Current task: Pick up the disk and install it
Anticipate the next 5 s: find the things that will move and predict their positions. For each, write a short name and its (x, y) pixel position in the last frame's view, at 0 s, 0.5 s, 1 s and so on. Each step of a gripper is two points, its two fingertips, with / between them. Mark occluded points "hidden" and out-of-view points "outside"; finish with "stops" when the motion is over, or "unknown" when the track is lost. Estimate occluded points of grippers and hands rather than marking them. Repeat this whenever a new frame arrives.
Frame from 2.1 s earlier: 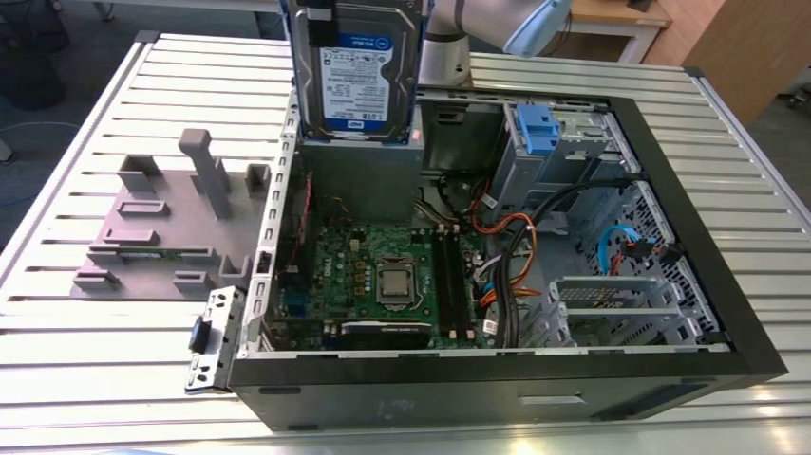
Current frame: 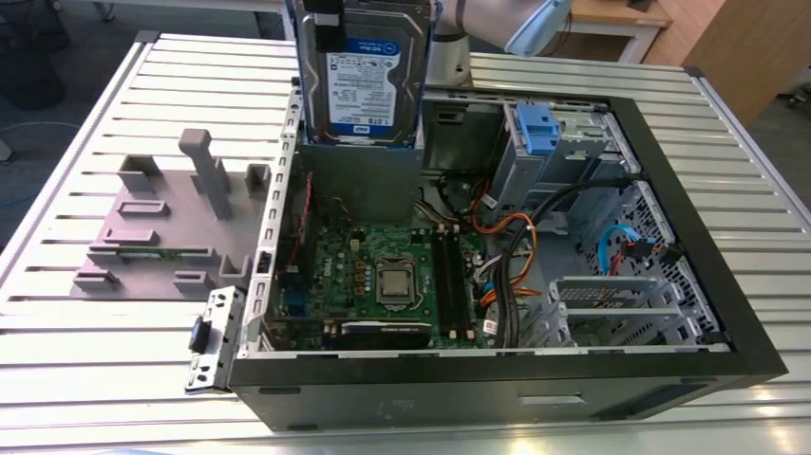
hard disk in blue caddy: (362, 71) (364, 73) (365, 74) (367, 76) (368, 78) (370, 80) (373, 83) (373, 83) (374, 83) (376, 83) (381, 83)
black robot gripper: (331, 49)/(332, 37) (332, 51)/(333, 39) (333, 53)/(334, 41) (334, 55)/(335, 43) (335, 57)/(337, 45) (338, 61)/(339, 47) (341, 64)/(342, 51) (341, 64)/(342, 51) (342, 64)/(344, 51) (345, 64)/(346, 51) (350, 65)/(351, 51)

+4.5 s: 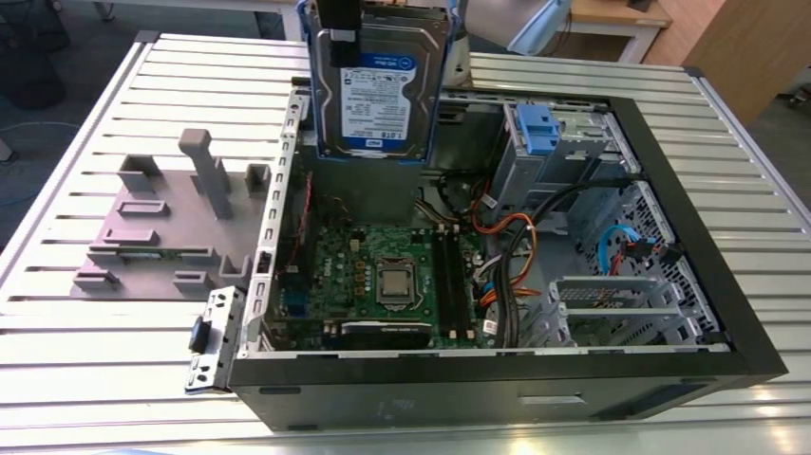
hard disk in blue caddy: (376, 83) (381, 83) (386, 83) (391, 83) (396, 84) (401, 84) (405, 85) (408, 85) (412, 85) stops
black robot gripper: (345, 64)/(346, 51) (350, 65)/(351, 51) (355, 65)/(356, 51) (361, 65)/(361, 52) (366, 66)/(366, 52) (371, 66)/(371, 52) (376, 66)/(376, 52) (379, 66)/(379, 52) (383, 67)/(383, 53) (386, 67)/(386, 53) (390, 67)/(389, 53)

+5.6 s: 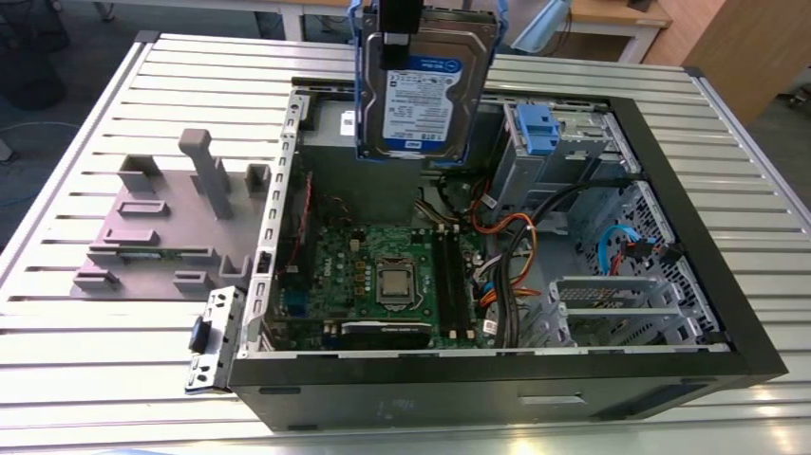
hard disk in blue caddy: (422, 86) (425, 86) (428, 86) (430, 86) (434, 86) (438, 86) (442, 87) (444, 87) (447, 88) stops
black robot gripper: (394, 67)/(393, 53) (398, 67)/(396, 53) (401, 67)/(400, 53) (404, 68)/(402, 54) (408, 68)/(407, 54) (412, 68)/(411, 54) (415, 68)/(414, 54) (419, 69)/(417, 55) (422, 70)/(420, 56) stops

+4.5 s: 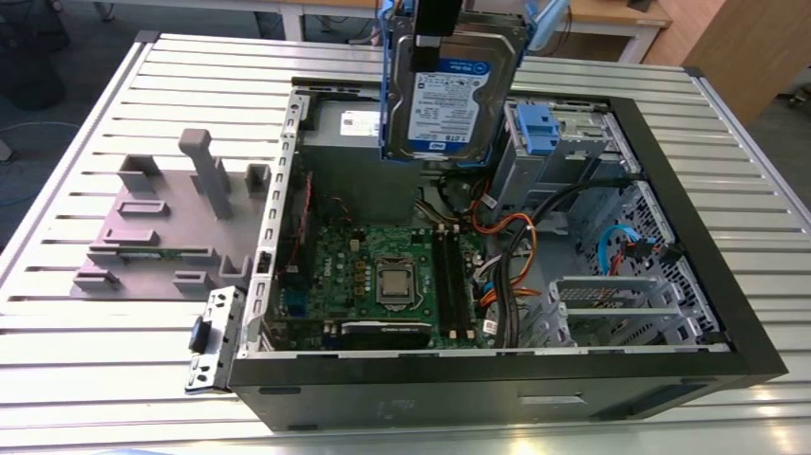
hard disk in blue caddy: (449, 88) (451, 89) (453, 90) (455, 92) (457, 95) (458, 98) (460, 101) (461, 104) (462, 106) stops
black robot gripper: (424, 70)/(422, 56) (426, 71)/(424, 57) (428, 72)/(425, 59) (430, 73)/(427, 59) (431, 76)/(429, 62) (433, 79)/(430, 65) (435, 82)/(432, 68) (435, 86)/(432, 72) (436, 89)/(433, 74) stops

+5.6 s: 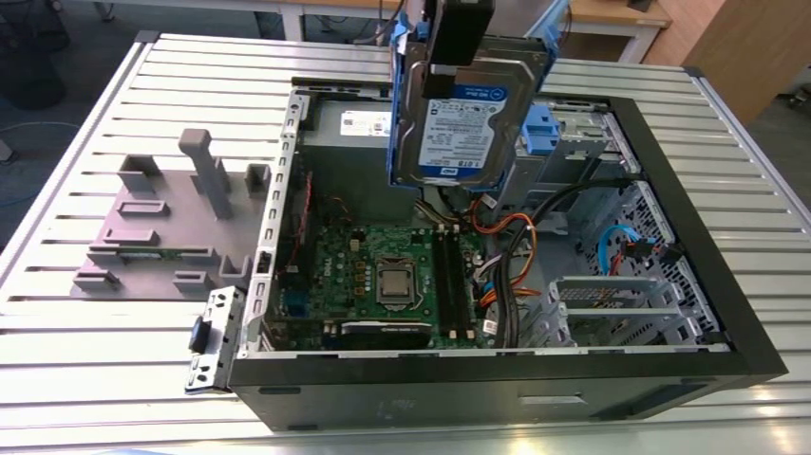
hard disk in blue caddy: (465, 112) (465, 114) (466, 116) (467, 117) (468, 119) (468, 121) (469, 124) (470, 127) (471, 129) stops
black robot gripper: (437, 96)/(435, 81) (438, 97)/(436, 82) (438, 100)/(436, 85) (439, 102)/(436, 87) (440, 104)/(437, 88) (440, 107)/(438, 91) (440, 110)/(438, 94) (441, 113)/(438, 97) (441, 116)/(439, 100) (442, 119)/(439, 103) (442, 123)/(440, 106)

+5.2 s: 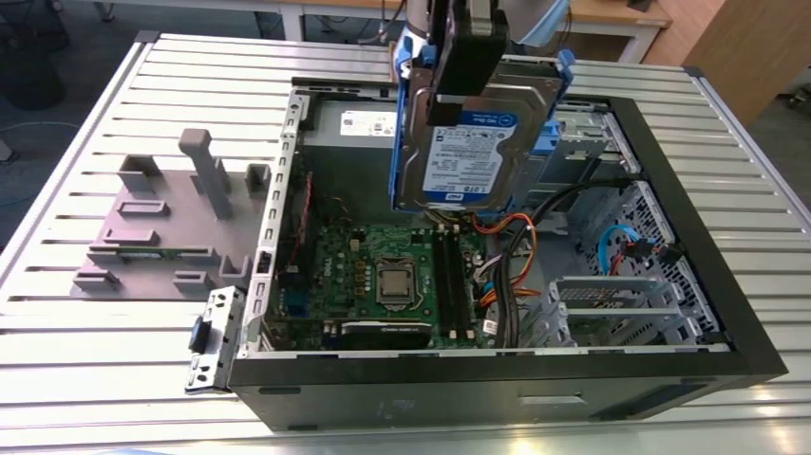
hard disk in blue caddy: (473, 136) (473, 140) (473, 142) (474, 145) (475, 149) (478, 153) (479, 156) (481, 159) (484, 162) (489, 165) (493, 167)
black robot gripper: (442, 124)/(440, 107) (443, 127)/(441, 111) (444, 130)/(442, 113) (445, 133)/(443, 116) (446, 136)/(443, 119) (447, 140)/(445, 124) (449, 145)/(447, 128) (451, 148)/(449, 131) (455, 151)/(452, 134) (460, 154)/(457, 137) (465, 157)/(461, 140)

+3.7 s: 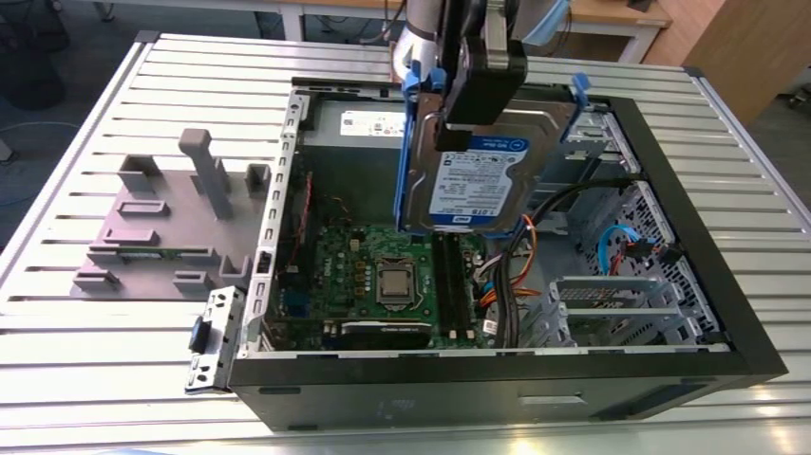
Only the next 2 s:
hard disk in blue caddy: (482, 161) (486, 163) (490, 166) (495, 169) (498, 171)
black robot gripper: (452, 149)/(450, 133) (457, 152)/(454, 135) (462, 155)/(459, 138) (466, 158)/(463, 141) (470, 161)/(466, 143)

